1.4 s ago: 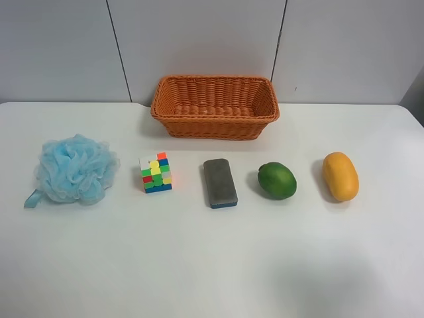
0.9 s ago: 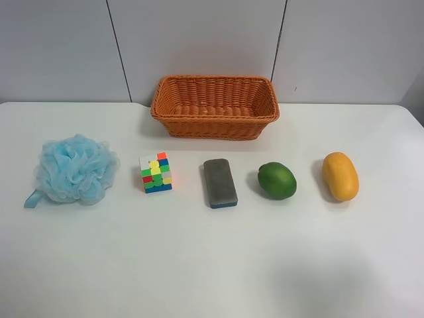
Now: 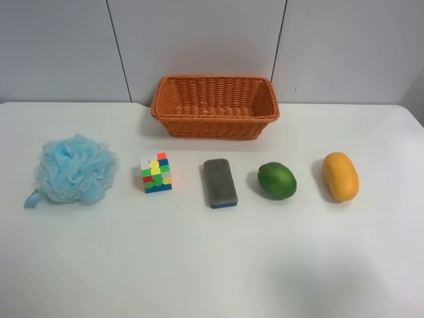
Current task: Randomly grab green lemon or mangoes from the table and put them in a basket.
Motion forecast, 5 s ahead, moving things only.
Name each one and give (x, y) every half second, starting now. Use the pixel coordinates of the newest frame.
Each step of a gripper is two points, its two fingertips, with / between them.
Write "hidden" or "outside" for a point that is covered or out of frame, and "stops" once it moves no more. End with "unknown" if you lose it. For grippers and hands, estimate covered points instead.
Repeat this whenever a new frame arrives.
yellow mango: (341, 176) (341, 176) (341, 176) (341, 176) (341, 176) (341, 176) (343, 176) (347, 169) (356, 125) (329, 72) (271, 65)
black robot gripper: outside outside (382, 140)/(423, 133) (363, 157)/(413, 149) (337, 171)/(385, 164) (323, 180)/(367, 175) (324, 186)/(362, 179) (330, 180)/(364, 173) (335, 137)/(373, 130) (307, 84)/(345, 76) (254, 75)/(284, 67)

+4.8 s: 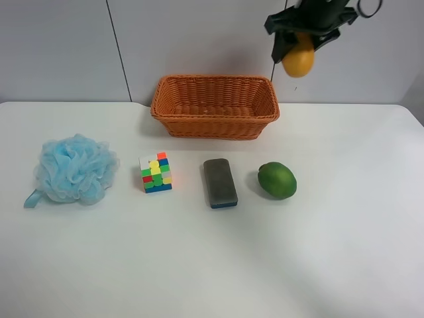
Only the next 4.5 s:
yellow mango: (296, 51) (246, 79) (236, 93) (229, 108) (233, 108) (236, 108) stops
black robot gripper: (276, 63)/(311, 54) (232, 88)/(257, 82) (226, 98)/(255, 90) (224, 102)/(261, 92) (275, 97)/(320, 86) (326, 91)/(379, 81) (364, 87)/(423, 76) outside outside outside

